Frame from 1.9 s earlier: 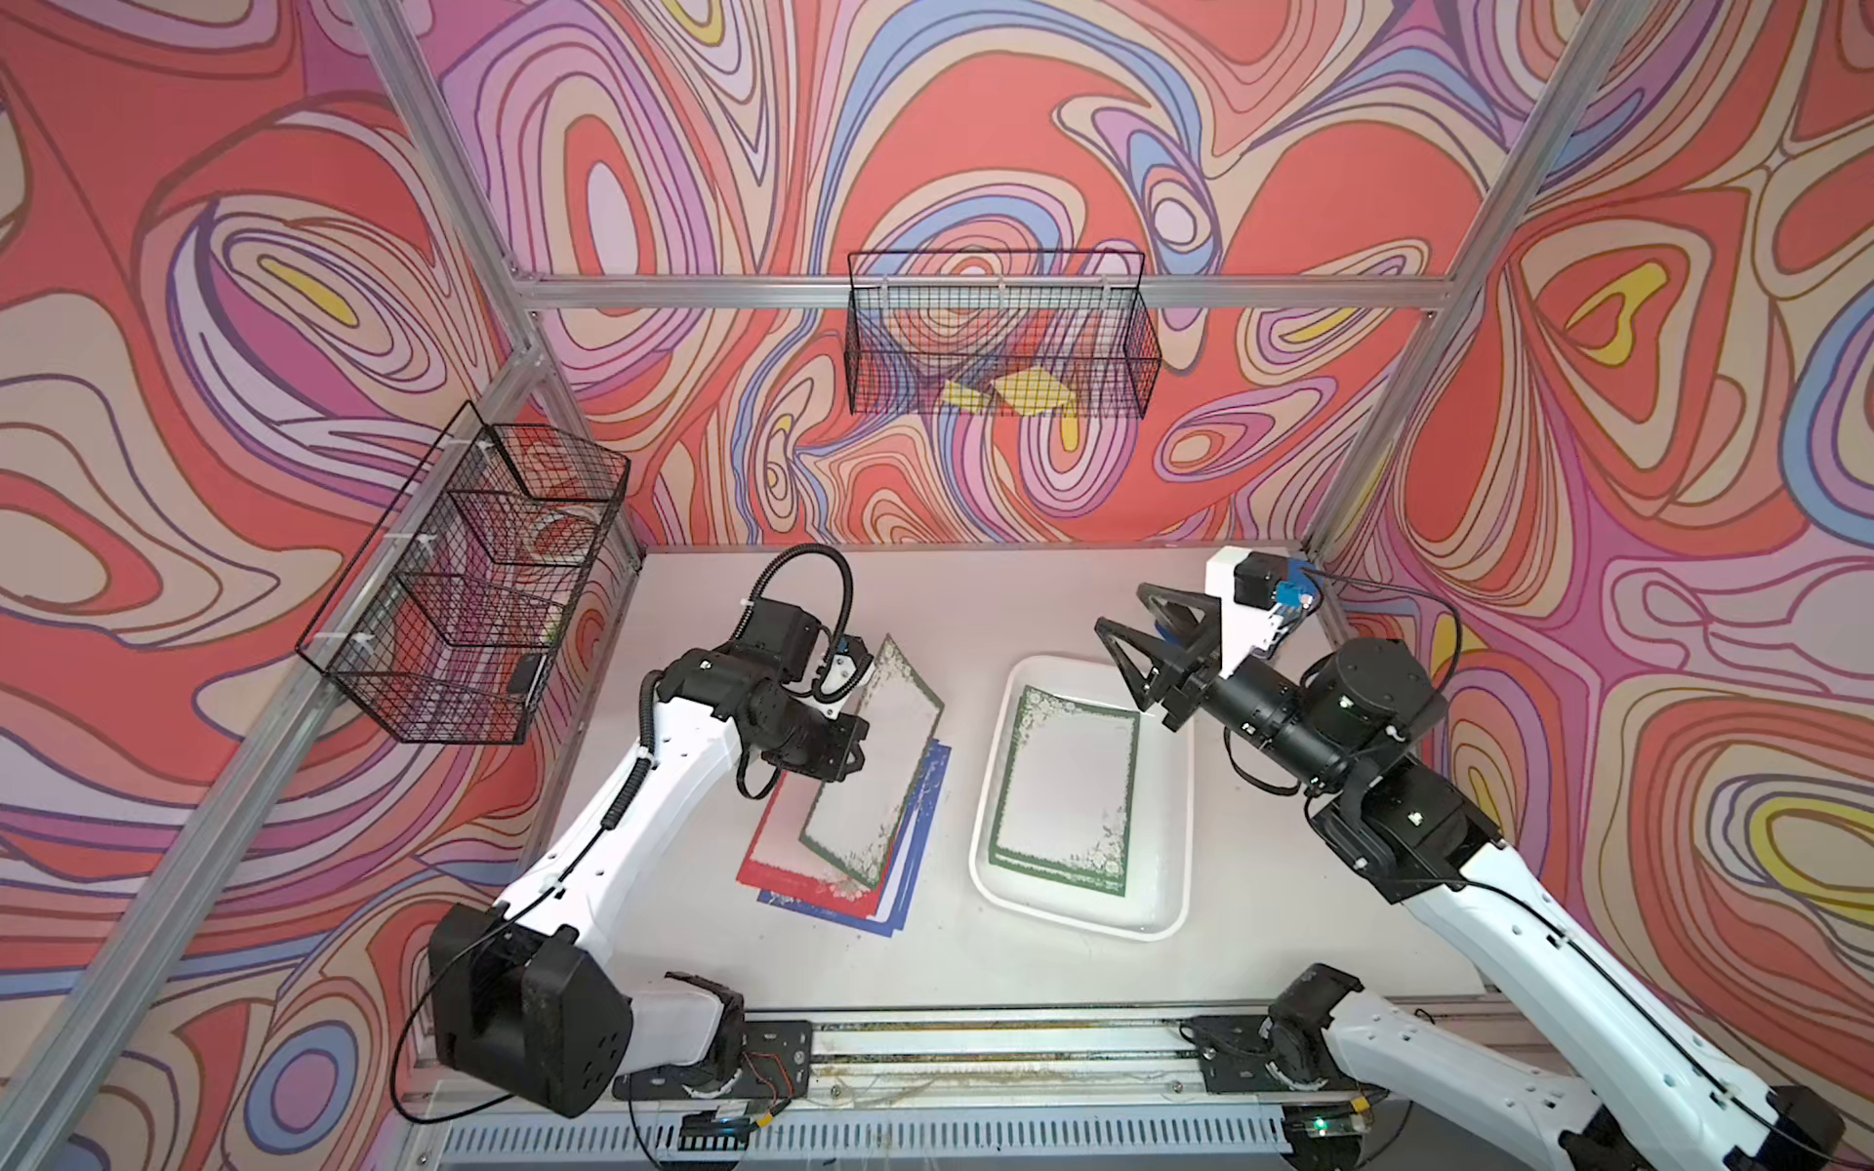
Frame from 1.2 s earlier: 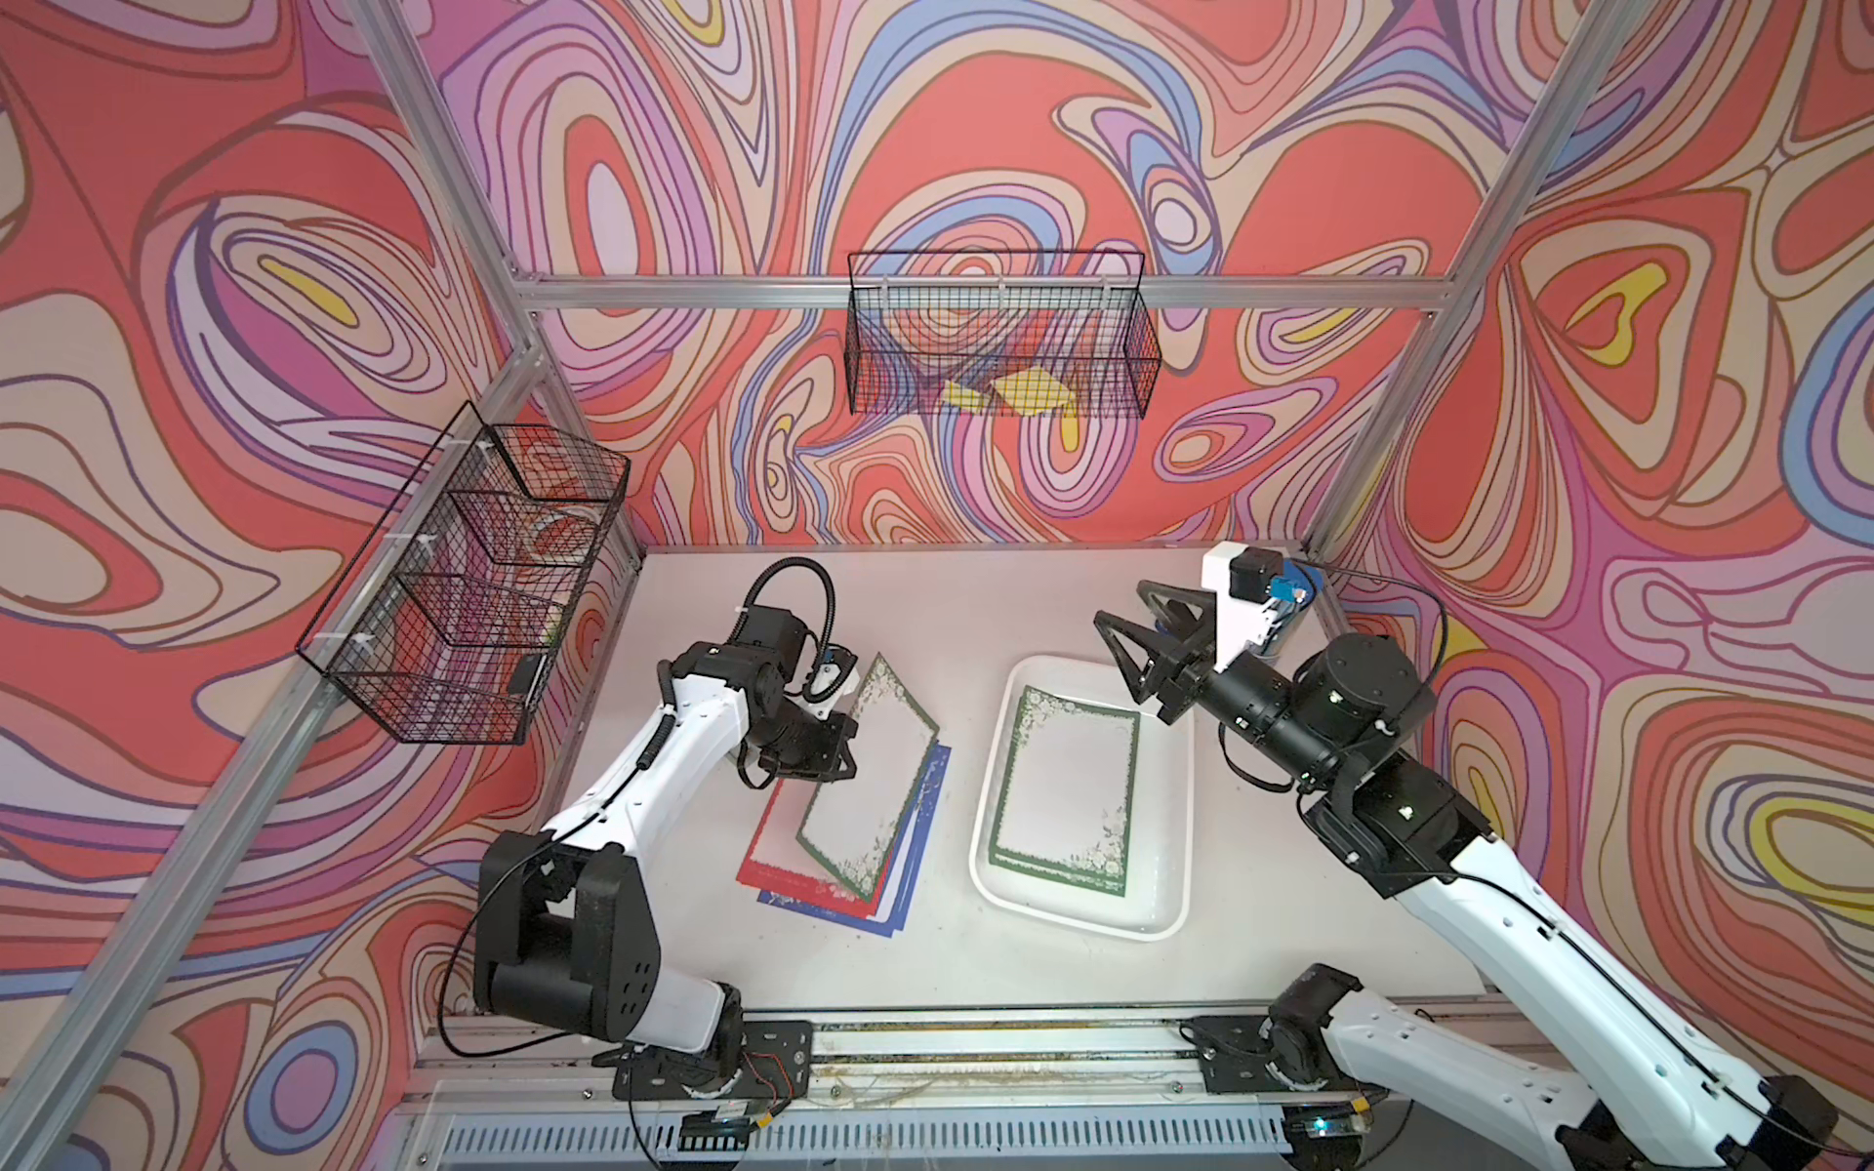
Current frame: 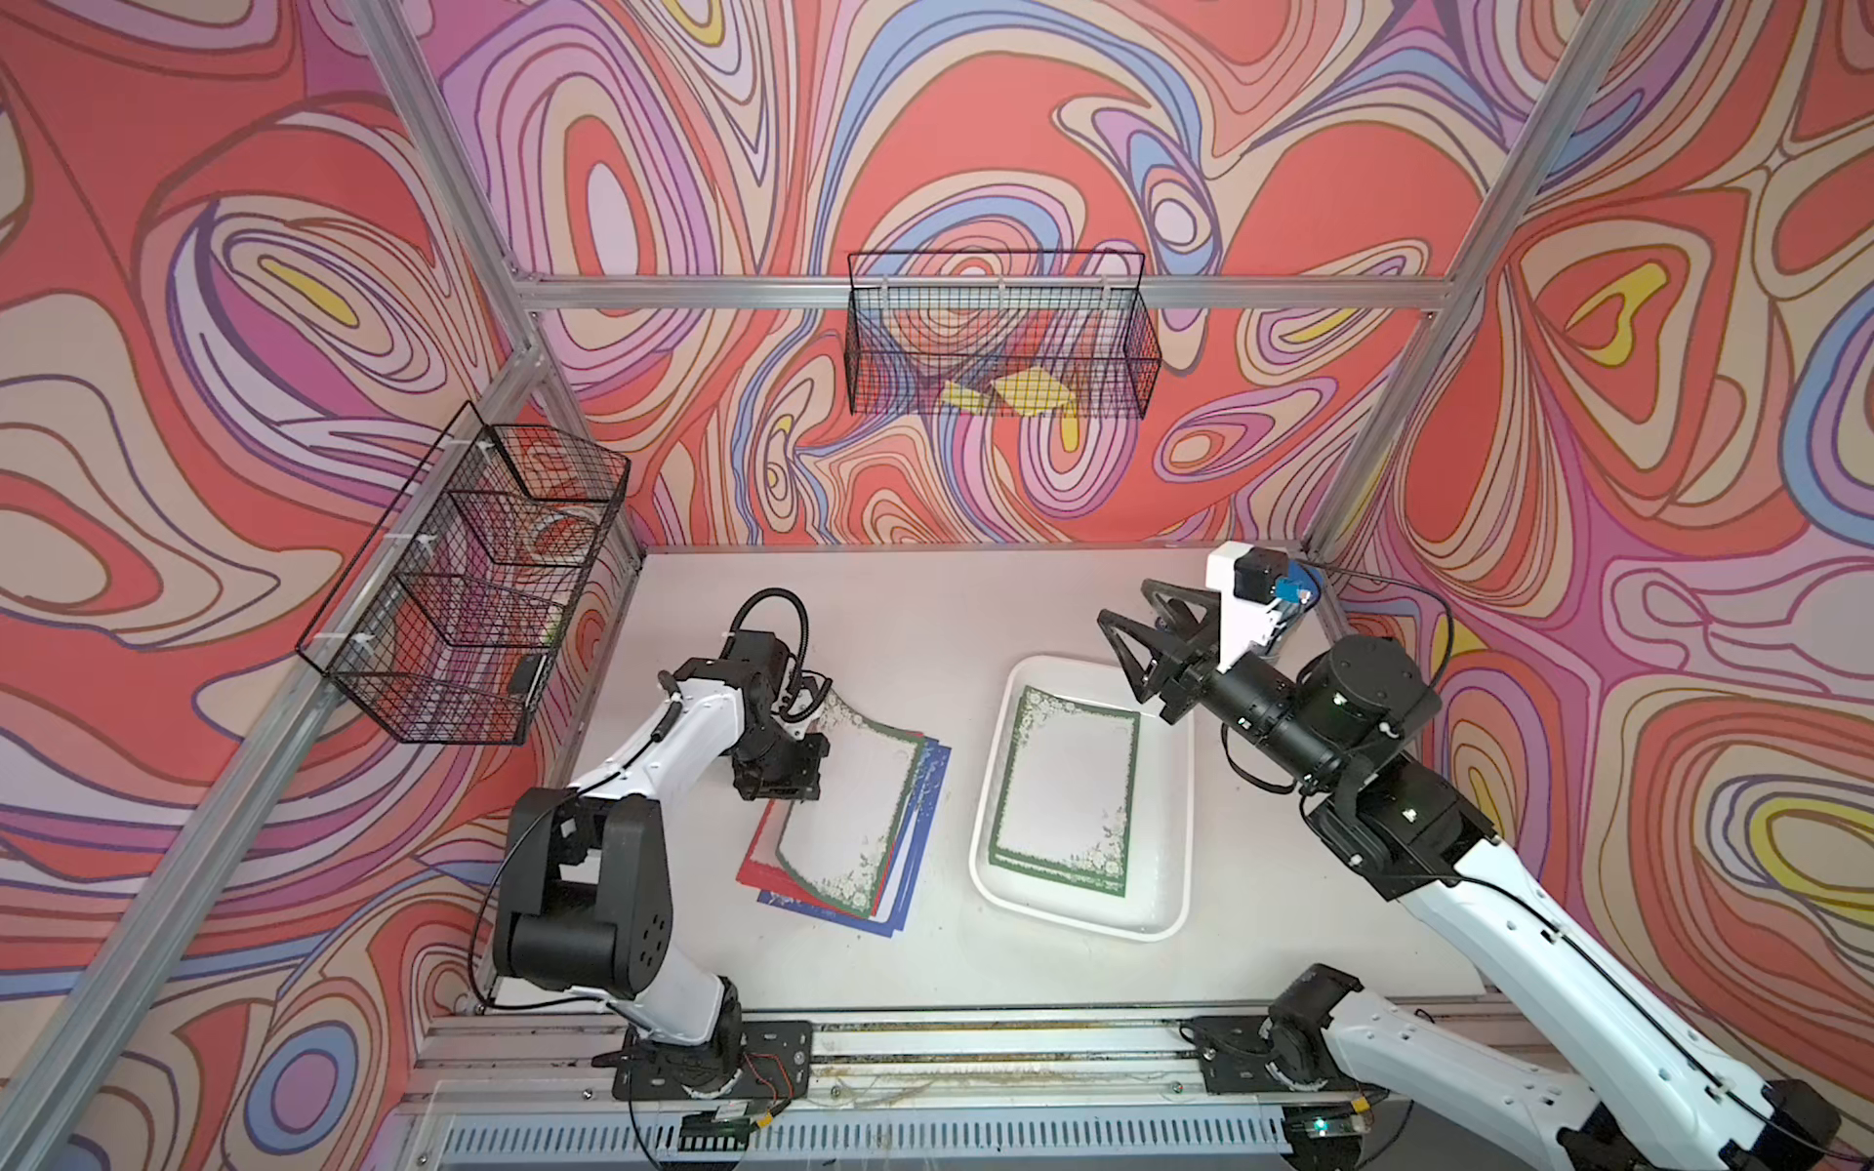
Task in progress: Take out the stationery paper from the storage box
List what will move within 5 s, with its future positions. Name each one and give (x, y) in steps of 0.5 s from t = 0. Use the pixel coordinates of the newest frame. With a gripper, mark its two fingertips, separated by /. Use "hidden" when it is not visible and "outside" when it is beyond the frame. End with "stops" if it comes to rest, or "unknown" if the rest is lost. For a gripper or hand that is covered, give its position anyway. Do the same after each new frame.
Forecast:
robot's left gripper: (814, 796)/(817, 796) (779, 801)/(802, 801) (750, 772)/(775, 774) (762, 696)/(800, 700) (900, 669)/(941, 696) (946, 693)/(987, 709) (969, 742)/(1010, 745) (976, 763)/(1013, 765) stops
robot's right gripper: (1101, 614)/(1141, 587) (1093, 612)/(1134, 585) (1099, 604)/(1144, 584) (1118, 597)/(1169, 588) (1116, 625)/(1167, 621) (1114, 703)/(1164, 707) (1124, 761)/(1160, 767) (1112, 782)/(1144, 789) (1107, 795)/(1137, 804) stops

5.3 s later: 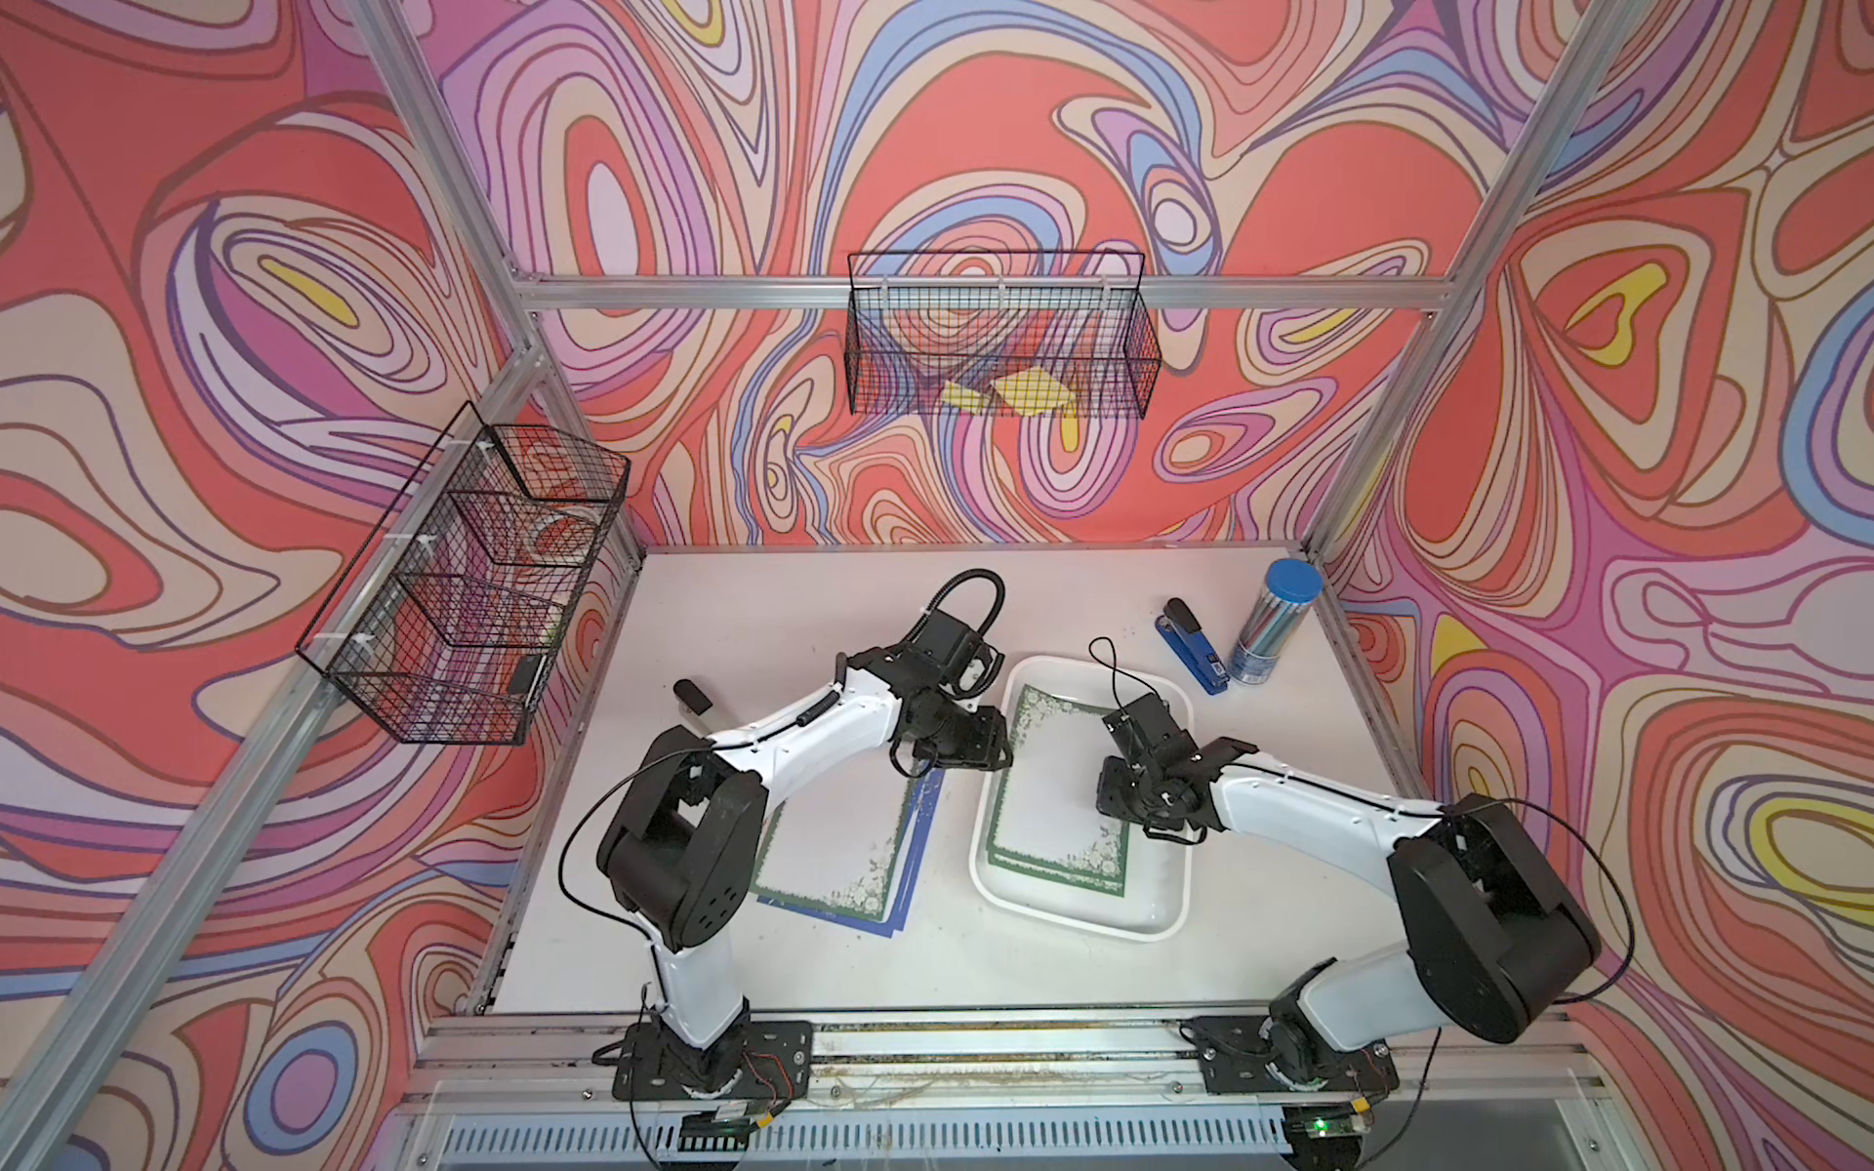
green-bordered stationery paper: (1060, 785) (1060, 783) (1056, 779) (1052, 777) (1059, 784) (1069, 787) (1071, 787) (1070, 786) (1067, 781) (1083, 766) (1120, 720)
robot's left gripper: (981, 761)/(1011, 762) (981, 761)/(1011, 762) (981, 762)/(1012, 763) (980, 765)/(1011, 766) (981, 765)/(1012, 767) (980, 767)/(1011, 768) (980, 767)/(1011, 768) (980, 767)/(1011, 768) (979, 768)/(1010, 769) (976, 766)/(1007, 768) (963, 714)/(996, 720)
robot's right gripper: (1104, 794)/(1130, 802) (1102, 780)/(1122, 786) (1092, 768)/(1107, 772) (1084, 773)/(1097, 777) (1081, 794)/(1095, 799) (1096, 800)/(1116, 808) (1114, 798)/(1137, 807) (1112, 801)/(1131, 808) (1116, 793)/(1116, 793) (1133, 777)/(1134, 777) (1167, 719)/(1168, 719)

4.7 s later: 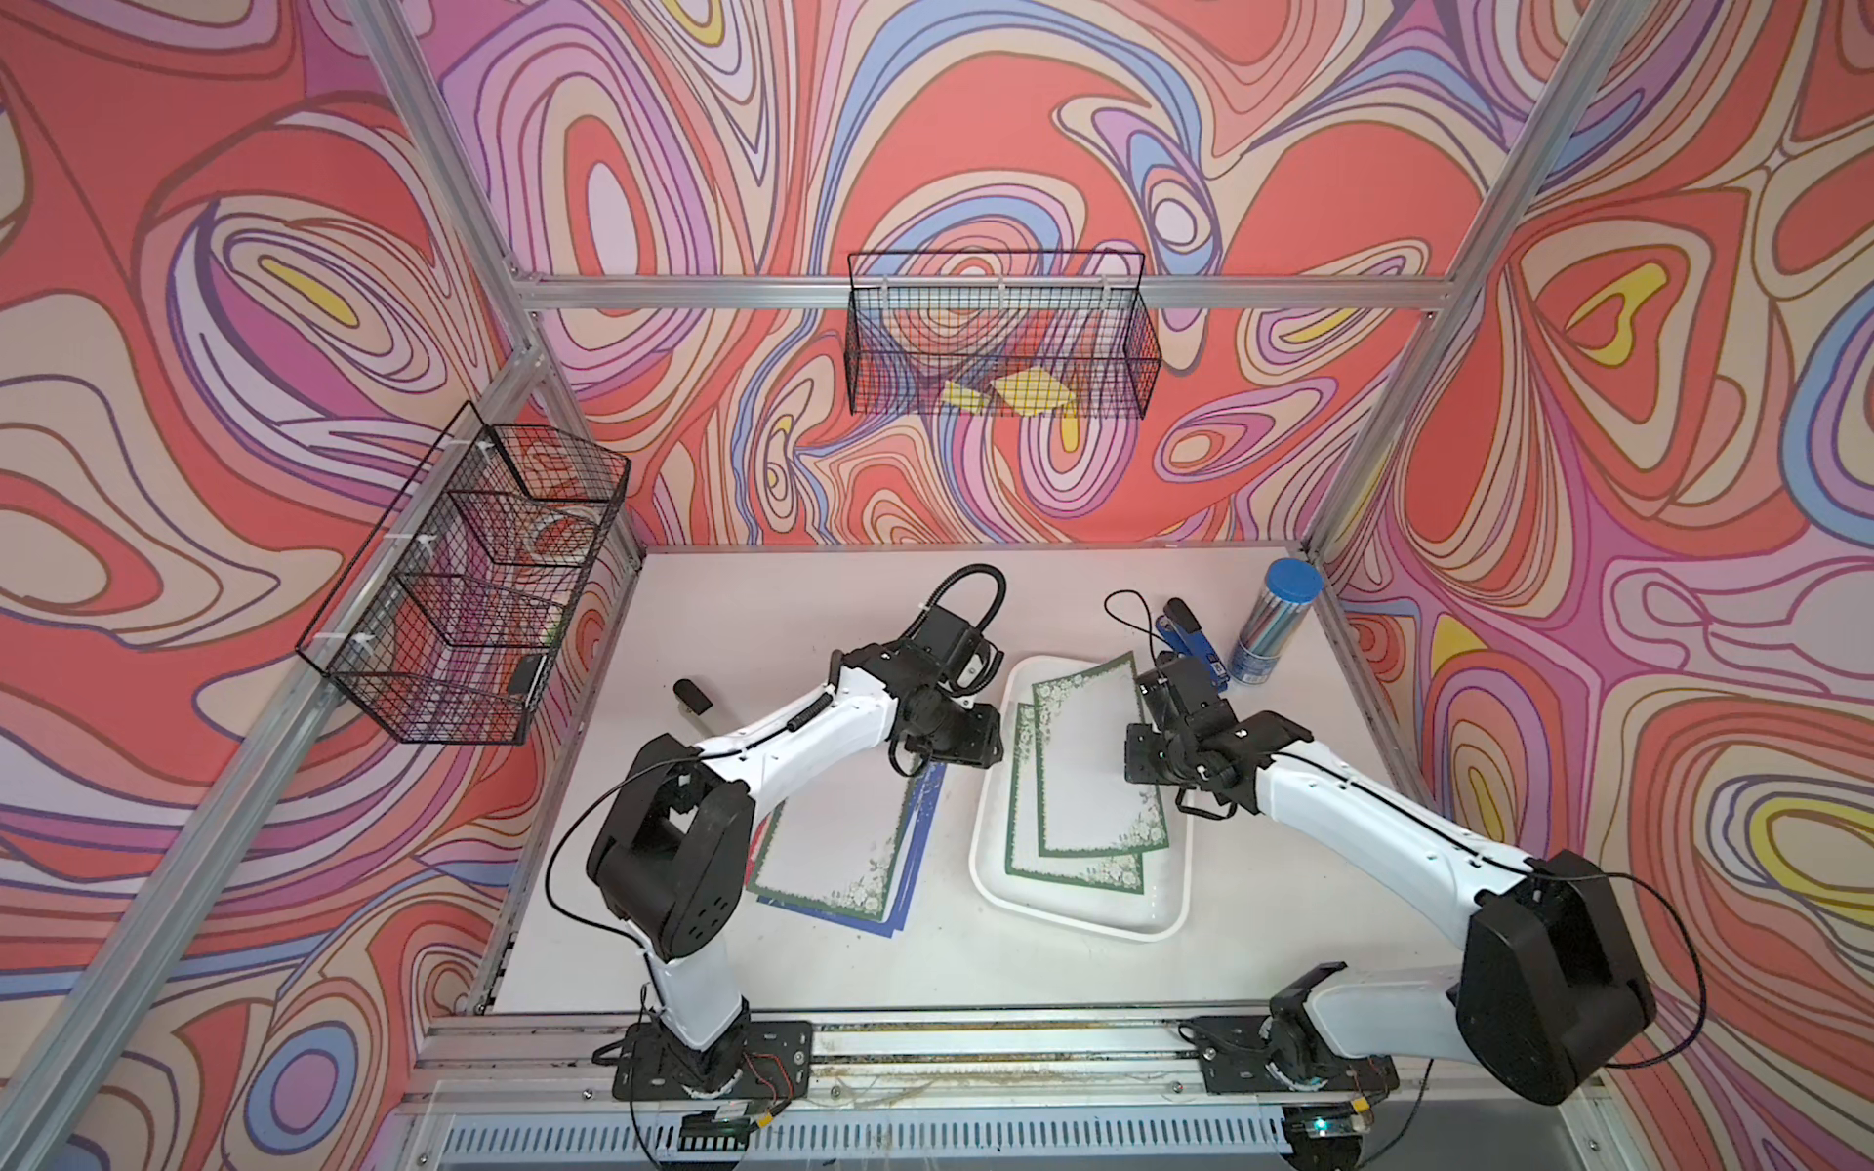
green-bordered stationery paper: (1095, 758) (1136, 694) (1130, 645) (1125, 604) (1131, 597) (1141, 603) (1105, 630) (1080, 639) (1061, 648) (1035, 669) (988, 703)
robot's left gripper: (970, 752)/(1002, 756) (959, 706)/(989, 713) (954, 679)/(988, 688) (948, 664)/(988, 679) (941, 632)/(1000, 677) (983, 656)/(1024, 728) (1004, 639)/(1032, 711) (1015, 662)/(1028, 704) (1010, 682)/(1011, 684) (982, 684)/(982, 686) (944, 744)/(945, 745)
robot's right gripper: (1147, 752)/(1148, 752) (1170, 689)/(1171, 689) (1169, 654)/(1170, 654) (1188, 634)/(1189, 633) (1223, 629)/(1224, 628) (1237, 638)/(1237, 637) (1198, 656)/(1198, 656) (1173, 658)/(1174, 658) (1154, 660)/(1154, 660) (1154, 657)/(1170, 639) (1136, 659)/(1154, 640)

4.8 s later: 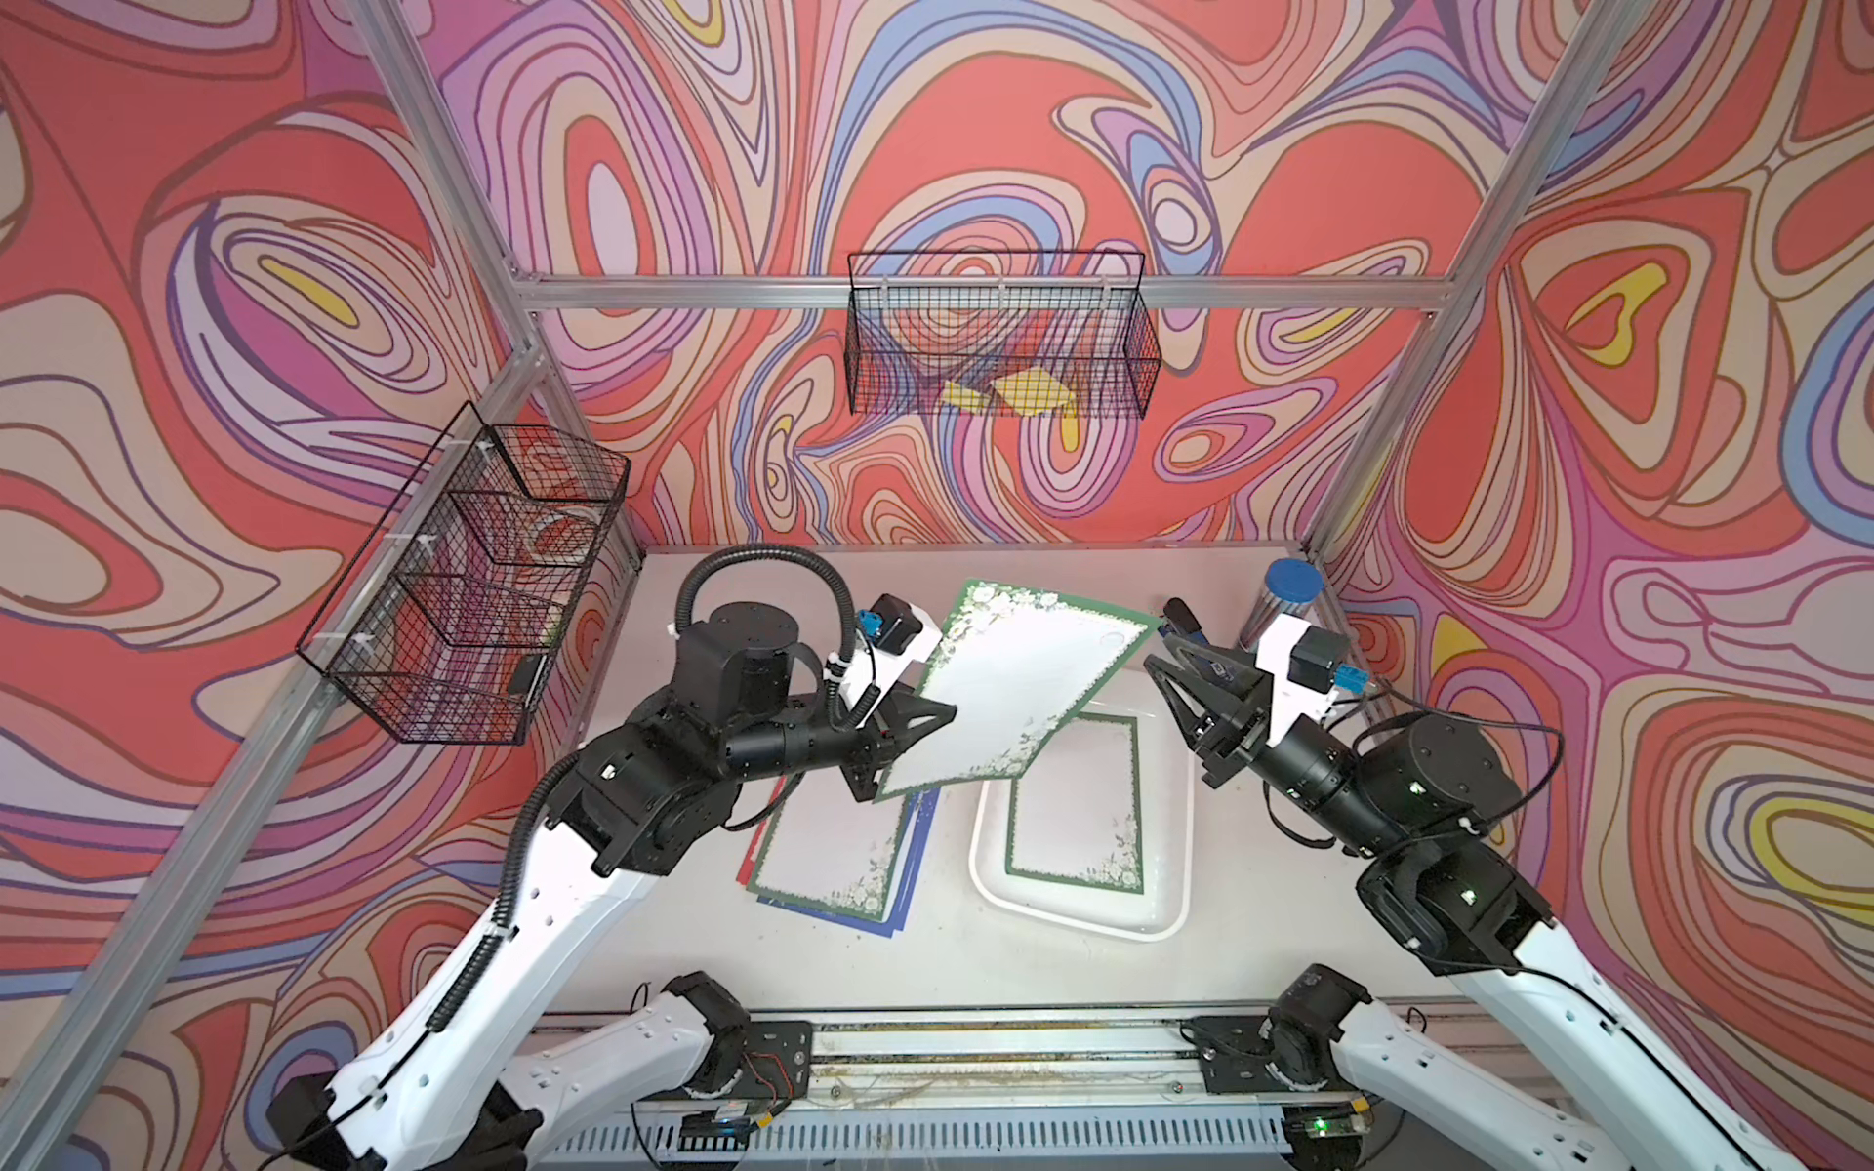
green-bordered stationery paper: (1007, 685) (958, 731) (919, 762) (889, 769) (872, 779) (863, 789) (857, 798) (851, 808) stops
robot's left gripper: (952, 711)/(953, 713) (914, 747)/(916, 748) (889, 770)/(890, 771) (865, 771)/(866, 771) (854, 782)/(855, 782) (842, 782)/(843, 782) (822, 801)/(824, 801) (797, 807)/(820, 808) (757, 802)/(788, 808) (749, 727)/(783, 732) (813, 686)/(860, 716)
robot's right gripper: (1146, 658)/(1163, 639) (1136, 661)/(1154, 641) (1123, 661)/(1141, 641) (1116, 661)/(1135, 640) (1122, 658)/(1142, 637) (1122, 658)/(1142, 636) (1121, 660)/(1141, 638) (1102, 662)/(1121, 640) (1101, 658)/(1119, 638) (1113, 627)/(1136, 615) (1096, 634)/(1134, 624)

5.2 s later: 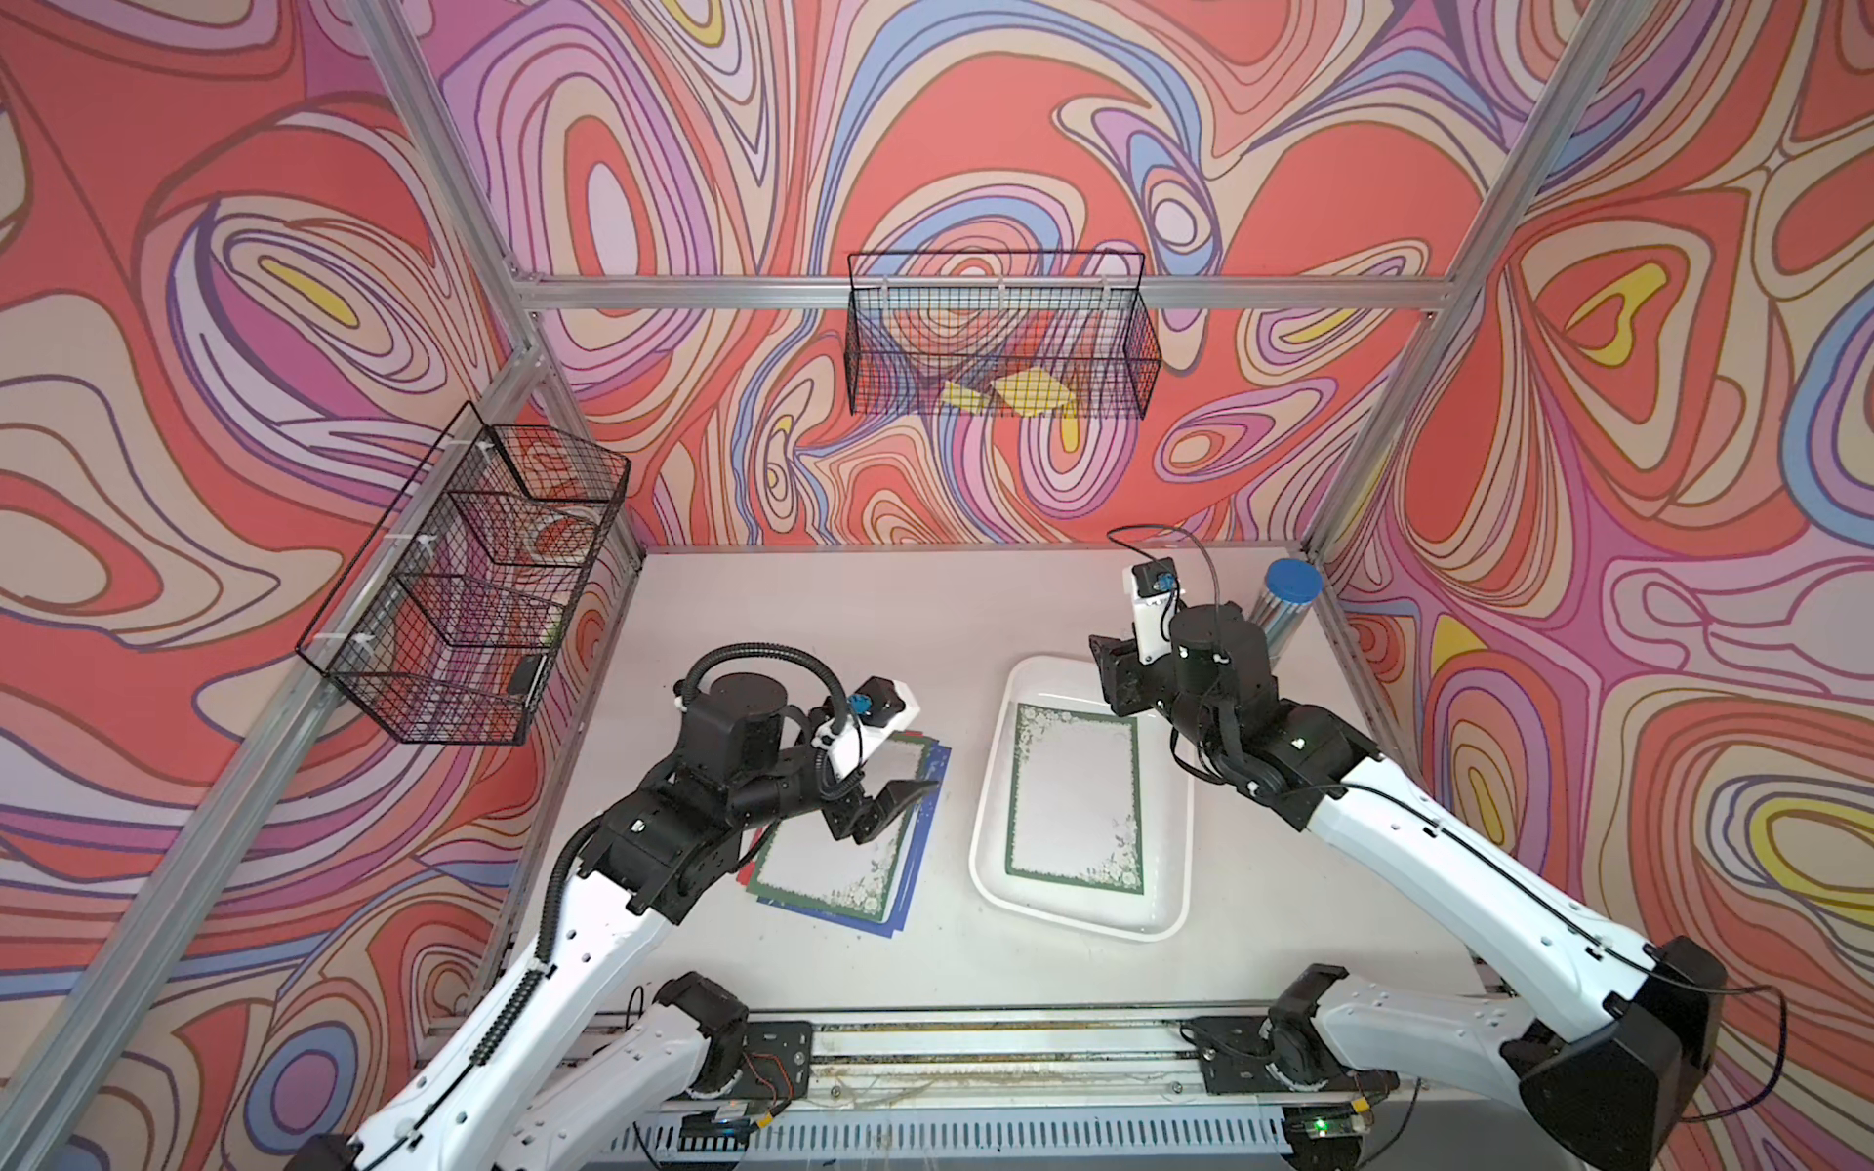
green-bordered stationery paper: (1075, 796) (1075, 796) (1075, 796) (1077, 796) (1081, 796) (1083, 796) (1081, 799) (1065, 807) (1057, 816) stops
robot's left gripper: (899, 720)/(933, 782) (949, 729)/(982, 785) (952, 728)/(998, 758) (953, 741)/(1005, 763) (957, 751)/(1009, 768) (961, 757)/(1010, 769) (962, 761)/(1011, 771) stops
robot's right gripper: (1091, 640)/(1132, 629) (1097, 678)/(1141, 668) (1128, 713)/(1170, 717) (1119, 743)/(1163, 751) (1112, 758)/(1158, 768) (1113, 764)/(1159, 776) (1106, 756)/(1148, 769) (1090, 762)/(1124, 777) (1086, 763)/(1105, 774) (1085, 779)/(1099, 784) (1088, 805)/(1101, 809)

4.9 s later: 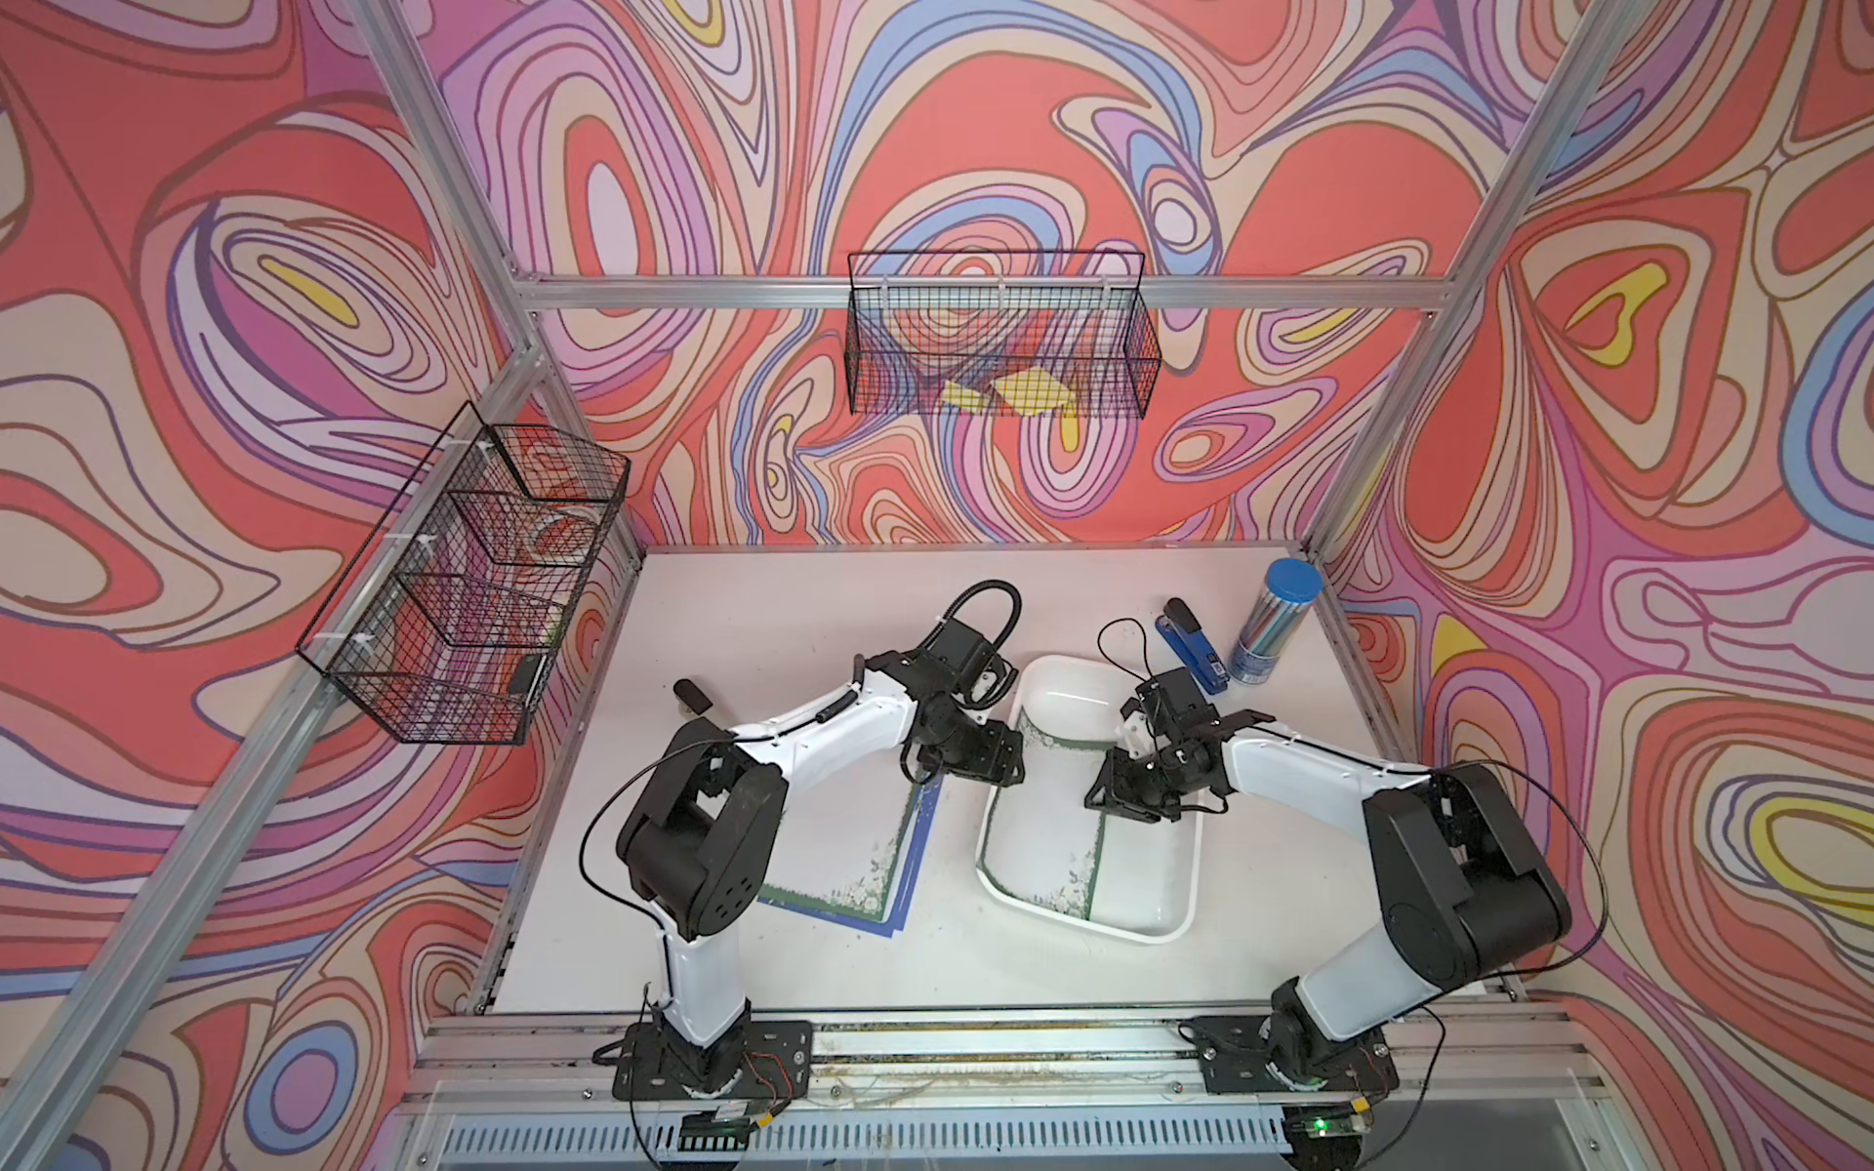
green-bordered stationery paper: (1048, 826) (1045, 823) (1057, 805) (1069, 796) (1133, 700) (1104, 653) (1054, 623) (1043, 685) (1013, 711) stops
robot's left gripper: (974, 769)/(1022, 778) (973, 770)/(1022, 779) (961, 740)/(1012, 757) (919, 710)/(978, 734) (869, 665)/(946, 689) (893, 651)/(959, 702) (922, 653)/(969, 717) (924, 666)/(958, 726) (960, 713)/(970, 743) (964, 742)/(965, 746) (959, 756)/(959, 758)
robot's right gripper: (1086, 803)/(1102, 808) (1096, 802)/(1097, 803) (1115, 782)/(1116, 782) (1129, 766)/(1130, 766) (1167, 679)/(1168, 679) (1141, 644)/(1141, 643) (1129, 642)/(1129, 641) (1137, 670)/(1138, 669) (1115, 685)/(1116, 684) (1109, 690)/(1110, 689) (1076, 698)/(1086, 657)

